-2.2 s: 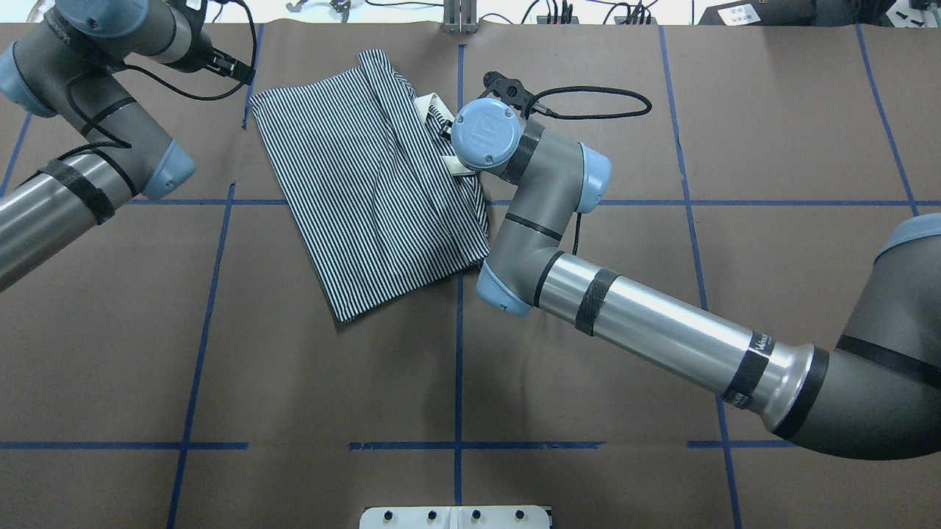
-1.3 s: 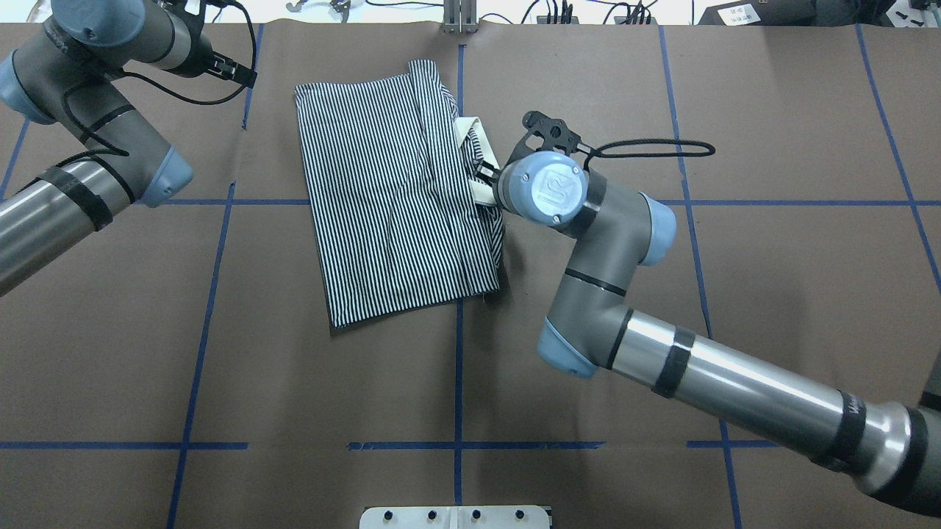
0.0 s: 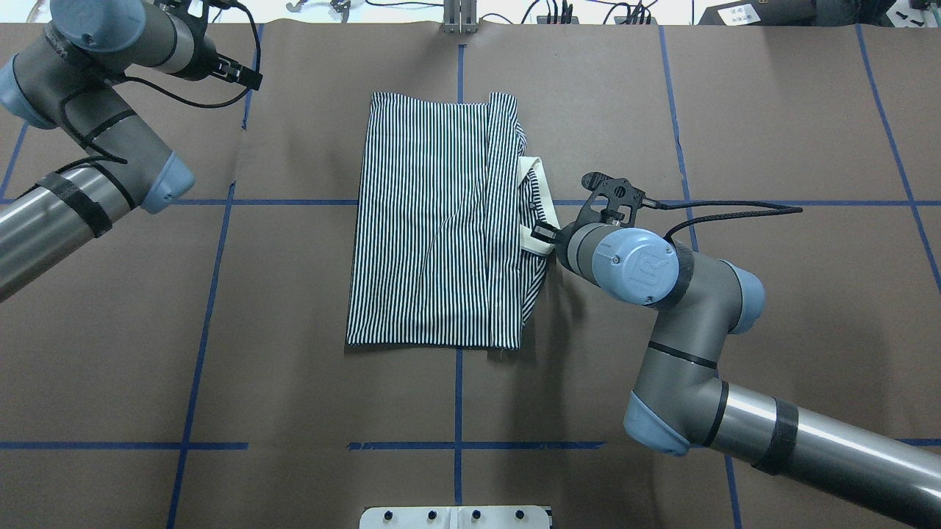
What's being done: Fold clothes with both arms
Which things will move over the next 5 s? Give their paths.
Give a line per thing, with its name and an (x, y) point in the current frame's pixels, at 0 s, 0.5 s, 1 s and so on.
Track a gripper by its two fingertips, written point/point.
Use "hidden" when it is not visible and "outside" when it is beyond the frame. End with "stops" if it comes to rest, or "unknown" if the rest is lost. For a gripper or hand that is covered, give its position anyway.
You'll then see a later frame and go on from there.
robot's right gripper: (555, 237)/(556, 238) (558, 239)/(572, 244) (527, 257)/(580, 266) (487, 312)/(544, 310) (499, 333)/(525, 323) (491, 333)/(512, 323) (506, 335)/(521, 328) (510, 332)/(514, 330) (499, 342)/(512, 336) (500, 348)/(514, 340) (506, 341)/(519, 335)

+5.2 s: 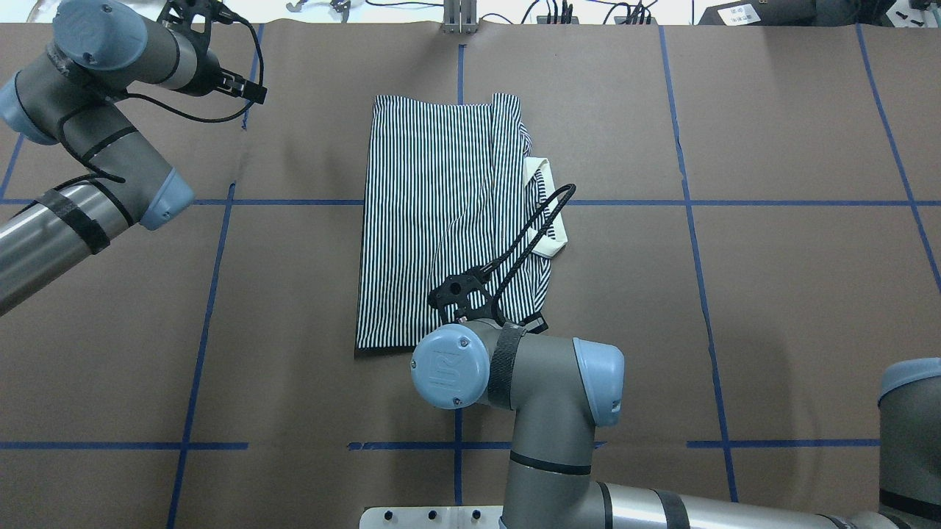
robot's right gripper: (512, 336)/(518, 333) (535, 333)/(535, 332) (568, 344)/(568, 344) (555, 329)/(585, 318) (526, 278)/(574, 264) (531, 278)/(561, 269) (536, 281)/(562, 273) (568, 271)/(588, 262) (575, 269)/(600, 259) (528, 258)/(555, 249) (528, 270)/(556, 261)

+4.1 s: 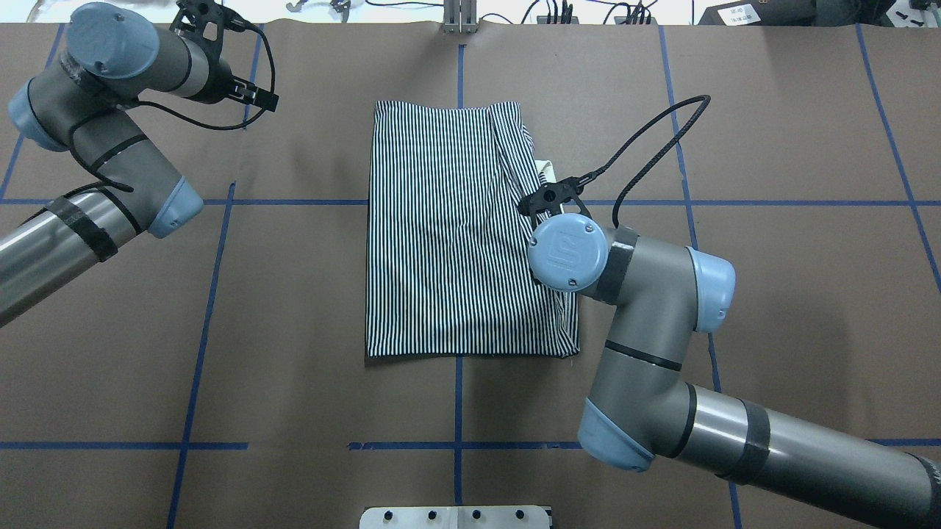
robot's right gripper: (566, 266)/(592, 256) (525, 260)/(553, 251) (530, 271)/(557, 261) (546, 263)/(569, 253) (583, 255)/(606, 245) (537, 246)/(560, 238) (518, 263)/(537, 256) (531, 268)/(545, 262) (537, 272)/(554, 264) (546, 266)/(550, 264) (567, 266)/(567, 266)

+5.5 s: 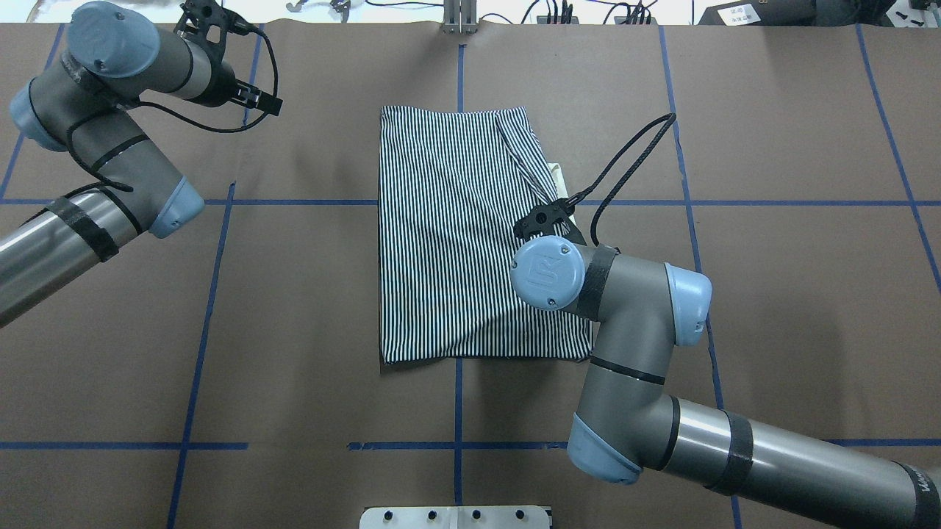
robot's left gripper: (232, 90)/(278, 108) (234, 91)/(279, 109) (242, 98)/(286, 115) (245, 103)/(288, 120) (246, 103)/(289, 121) (248, 102)/(291, 120) (249, 99)/(292, 117) (252, 95)/(296, 113) (255, 89)/(299, 108) stops
robot's right gripper: (578, 279)/(593, 273) (547, 247)/(597, 226) (525, 210)/(574, 191) (530, 206)/(576, 187) (546, 195)/(592, 174) (586, 170)/(633, 147) (621, 160)/(668, 138) (556, 148)/(606, 134) (535, 165)/(584, 151) (560, 154)/(607, 138) (612, 124)/(660, 105)

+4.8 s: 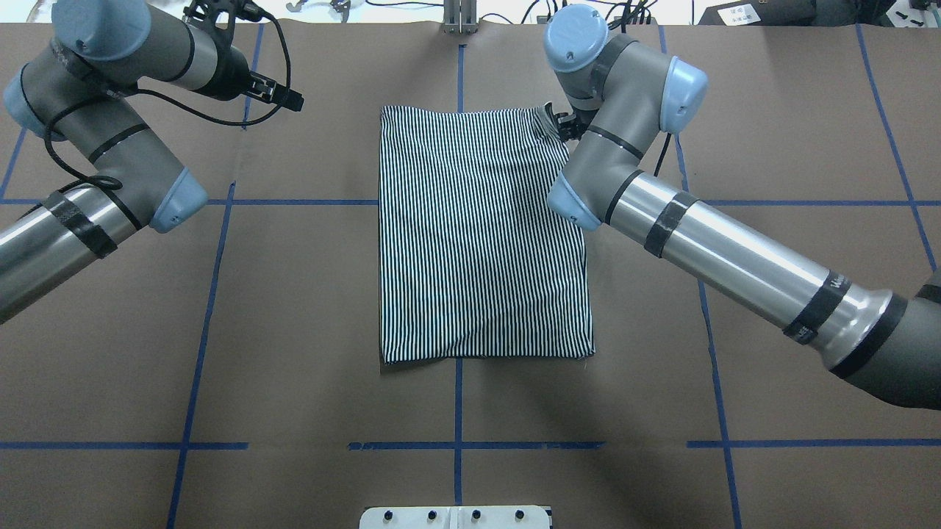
robot's left gripper: (257, 87)/(301, 105) (261, 85)/(306, 102) (288, 134)/(335, 139) (332, 224)/(382, 220) (365, 289)/(414, 272) (379, 306)/(412, 289) (378, 314)/(410, 297) (375, 321)/(407, 307) (381, 341)/(413, 327) (386, 352)/(418, 339) (386, 354)/(418, 341)
robot's right gripper: (588, 136)/(636, 119) (609, 118)/(658, 101) (599, 142)/(654, 137) (586, 202)/(643, 215) (582, 223)/(628, 254) stops

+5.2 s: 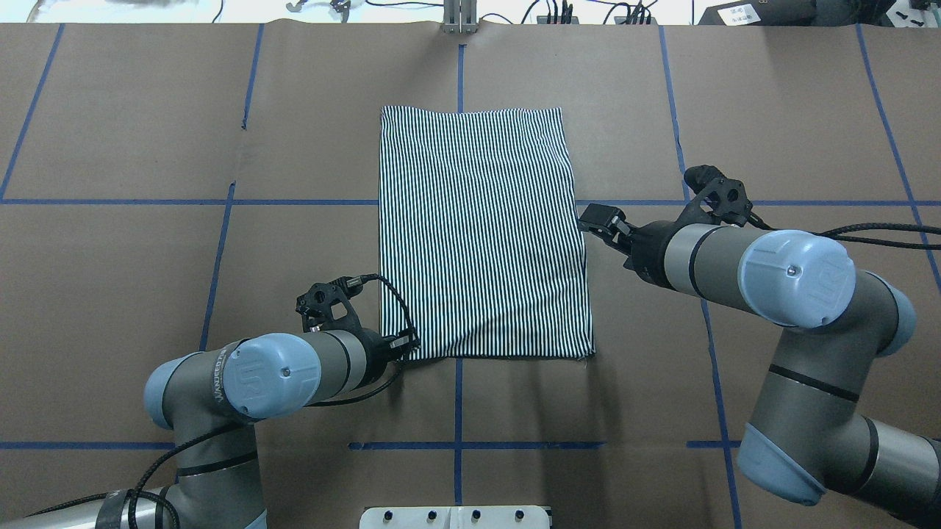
robot's left gripper: (390, 352)/(417, 341) (404, 346)/(406, 346) (407, 345)/(408, 344) (409, 344)/(410, 344) (413, 344)/(414, 344) stops
robot's right gripper: (582, 224)/(624, 259) (576, 229)/(616, 264) (536, 257)/(571, 285) (526, 282)/(563, 308) (523, 295)/(558, 319) (526, 306)/(562, 329) (527, 311)/(560, 332) (527, 311)/(559, 332) (528, 315)/(549, 329) (536, 320)/(539, 322) (530, 318)/(533, 321)

